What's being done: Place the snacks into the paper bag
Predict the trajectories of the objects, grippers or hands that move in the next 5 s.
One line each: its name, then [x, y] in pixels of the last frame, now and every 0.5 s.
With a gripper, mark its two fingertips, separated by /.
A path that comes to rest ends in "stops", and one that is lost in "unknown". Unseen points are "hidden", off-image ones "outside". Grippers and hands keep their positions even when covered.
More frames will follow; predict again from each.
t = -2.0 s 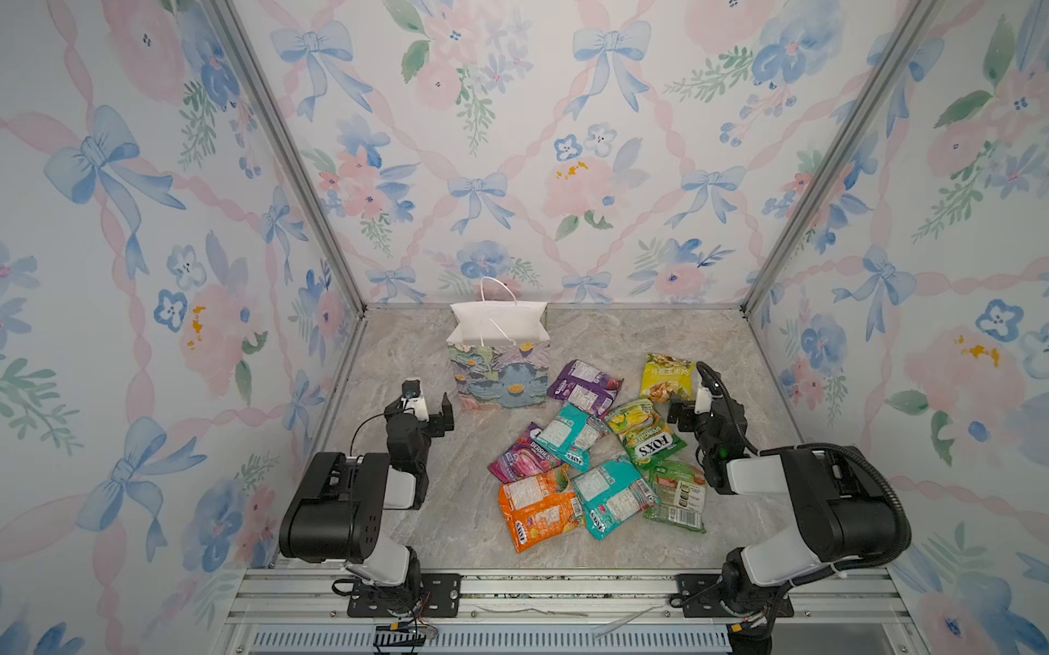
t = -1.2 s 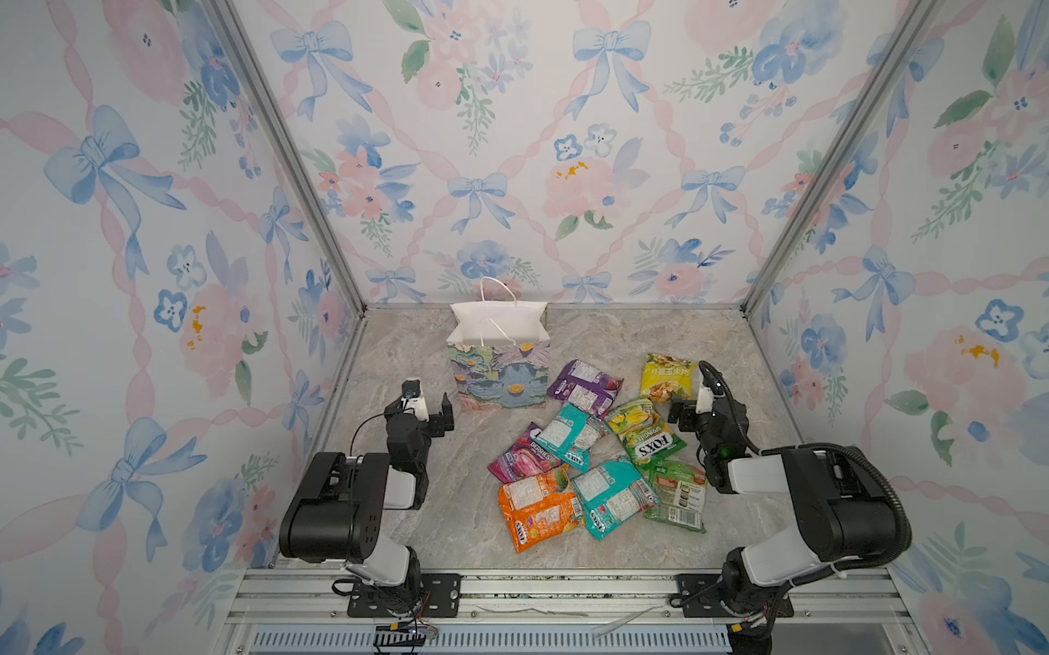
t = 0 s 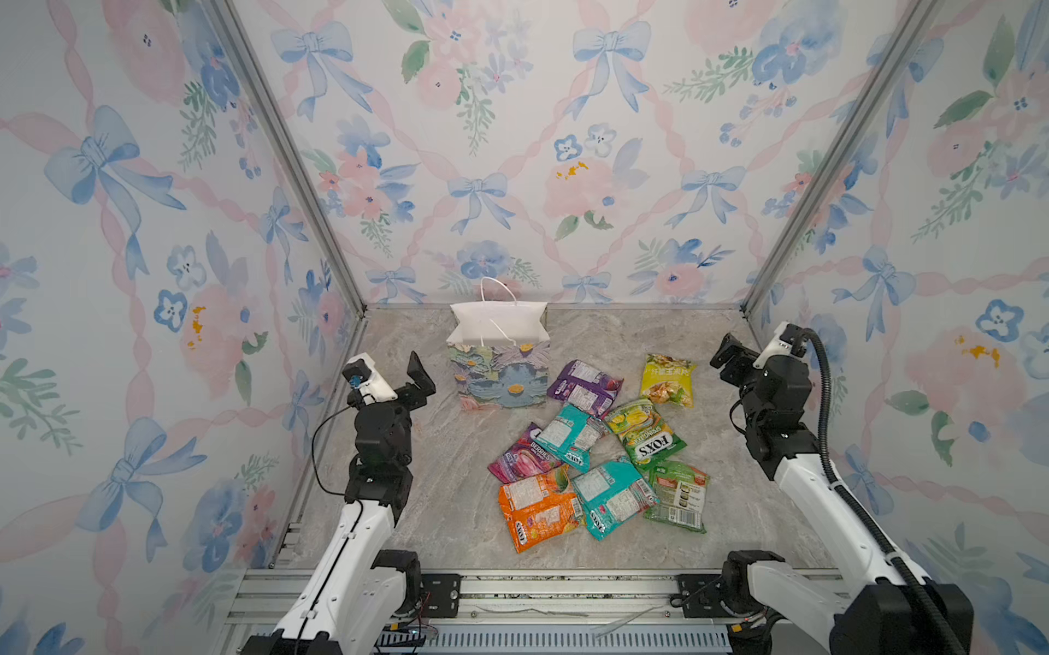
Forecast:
floral paper bag: [498, 354] [498, 354] [498, 354] [498, 354] [498, 354] [488, 370] stops
robot's left gripper: [373, 370]/[414, 354] [387, 314]/[423, 308] [435, 318]/[452, 316] [448, 322]/[465, 322] [457, 324]/[460, 324] [445, 344]/[445, 344] [407, 367]/[444, 363] [422, 331]/[456, 338] [426, 322]/[458, 337] [437, 328]/[464, 341] [444, 333]/[457, 340]
robot's right gripper: [726, 335]/[768, 354] [661, 353]/[706, 359] [632, 372]/[674, 369] [630, 376]/[672, 372] [629, 383]/[671, 378] [621, 387]/[661, 381] [596, 380]/[632, 375] [601, 368]/[636, 367] [612, 353]/[648, 355] stops

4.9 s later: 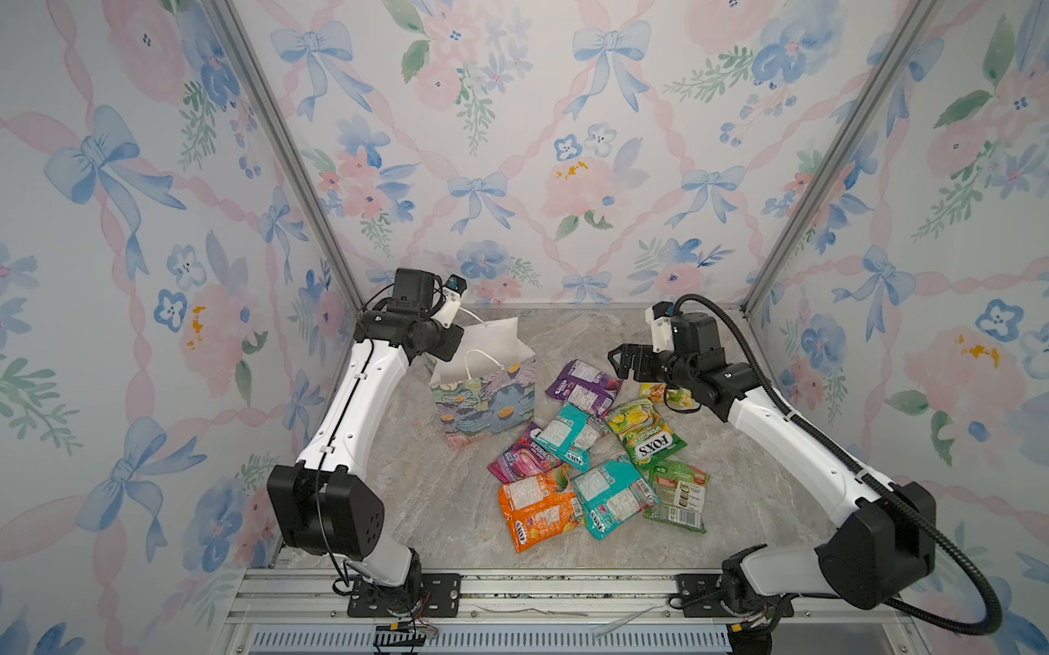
floral paper bag: [483, 380] [476, 360] [462, 356] [456, 354] [436, 354] [436, 354] [438, 354] [451, 354] [471, 354] [480, 355] [485, 358]
robot's left gripper: [443, 333]/[460, 341] [447, 335]/[447, 335] [429, 345]/[453, 352] [411, 329]/[438, 333] [407, 323]/[432, 326] [395, 325]/[420, 327] [408, 330]/[415, 331] [427, 331]/[427, 331] [446, 330]/[446, 330] [453, 331]/[453, 331] [458, 333]/[458, 333]
robot's right gripper: [610, 355]/[646, 357] [607, 358]/[643, 359] [605, 360]/[640, 362] [604, 359]/[640, 361] [604, 359]/[641, 361] [606, 359]/[642, 360] [605, 360]/[642, 362] [591, 404]/[623, 407] [587, 434]/[613, 442] [580, 438]/[601, 447] [585, 437]/[586, 438]

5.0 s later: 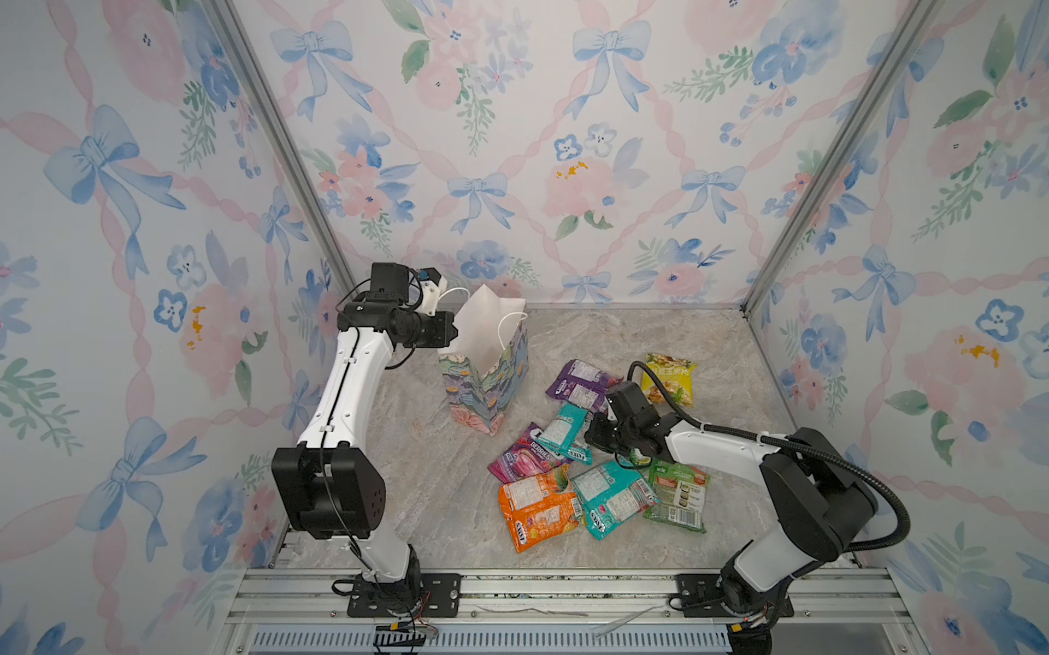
teal snack packet: [567, 432] [579, 378] [590, 324] [564, 277] [531, 284] [524, 313] [515, 315] [506, 317] [505, 312] [491, 288] [498, 308]
robot's right gripper: [585, 436]/[586, 437] [594, 401]/[595, 402] [603, 324]/[605, 324] [573, 271]/[575, 271] [532, 276]/[534, 276] [535, 312]/[536, 312] [523, 309]/[525, 309] [506, 310]/[507, 310] [499, 309]/[501, 309] [496, 281]/[498, 280] [495, 309]/[496, 309]

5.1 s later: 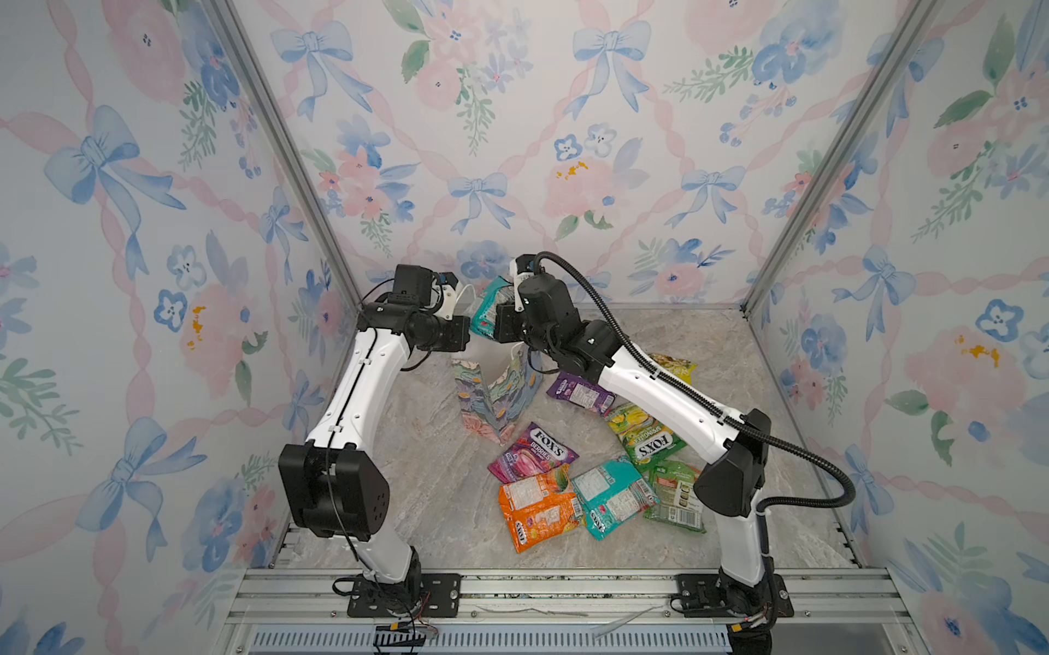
teal snack packet: [500, 311] [500, 321] [498, 329] [498, 336] [500, 333] [502, 331] [502, 339] [500, 344] hidden hidden hidden
robot's right gripper: [496, 308]/[497, 308] [510, 319]/[511, 319] [501, 328]/[502, 327] [506, 334]/[508, 334] [510, 329]/[512, 329] [517, 326]/[518, 326] [508, 335]/[509, 335] [498, 336]/[508, 335] [490, 324]/[524, 319] [546, 308]/[584, 303] [607, 425]/[644, 432]

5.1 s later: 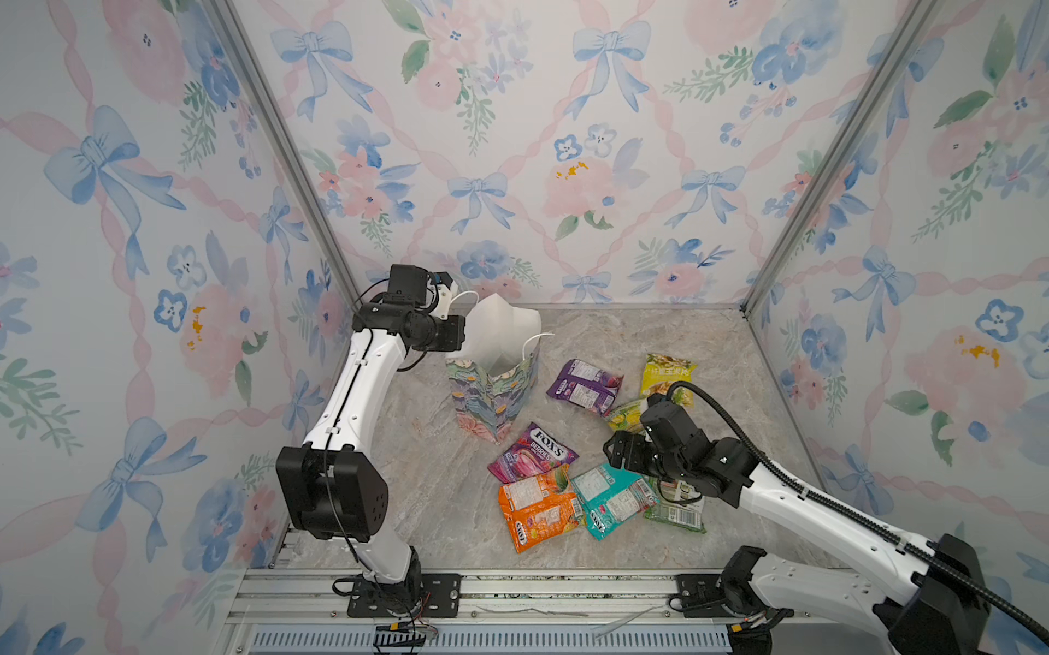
teal snack packet: [611, 495] [611, 495] [611, 495] [606, 489] [605, 481] [612, 459] [604, 390] [587, 307] [553, 287] [512, 311] [503, 332]
robot's right gripper: [605, 447]/[641, 456] [611, 504]/[641, 519] [609, 503]/[633, 521] [605, 496]/[621, 510] [614, 495]/[617, 497] [618, 462]/[621, 463] [618, 394]/[621, 395] [591, 311]/[595, 311] [557, 269]/[560, 268] [518, 316]/[521, 316] [513, 330]/[515, 330]

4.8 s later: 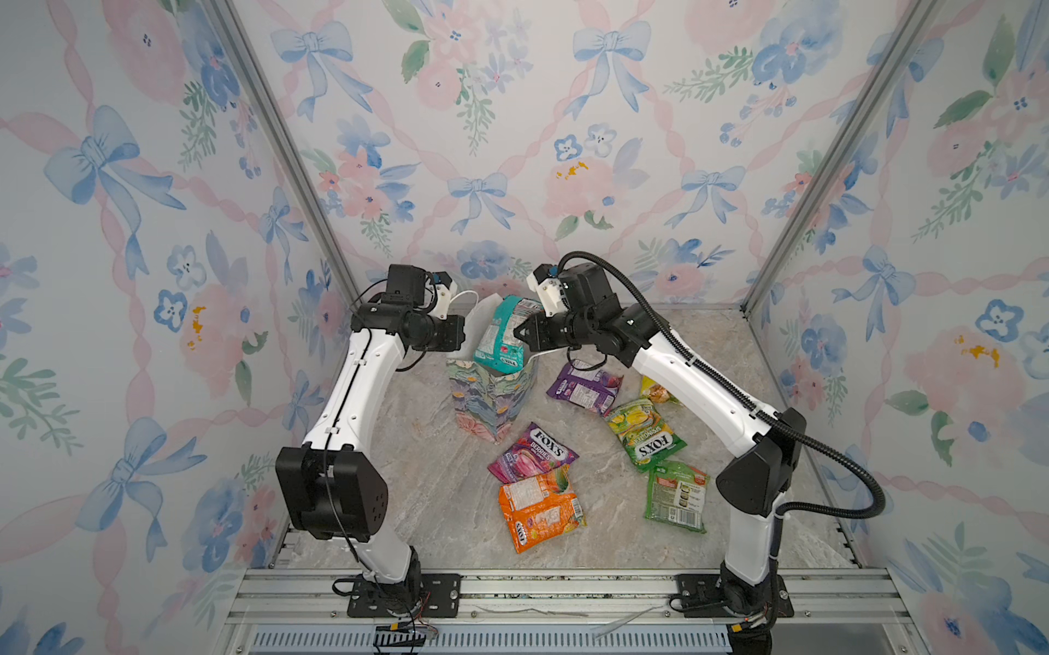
green and yellow Fox's candy packet: [644, 432] [644, 432] [644, 432] [644, 432] [644, 432] [644, 432] [644, 432] [644, 432] [641, 433] [628, 436] [620, 437]
robot's right gripper: [515, 333]/[517, 332] [508, 330]/[510, 329] [500, 340]/[503, 339] [503, 337]/[505, 337] [496, 332]/[519, 332] [535, 313]/[571, 308] [625, 363]/[663, 370] [655, 402]/[691, 417] [644, 414]/[678, 430] [623, 425]/[657, 441] [628, 424]/[657, 437]

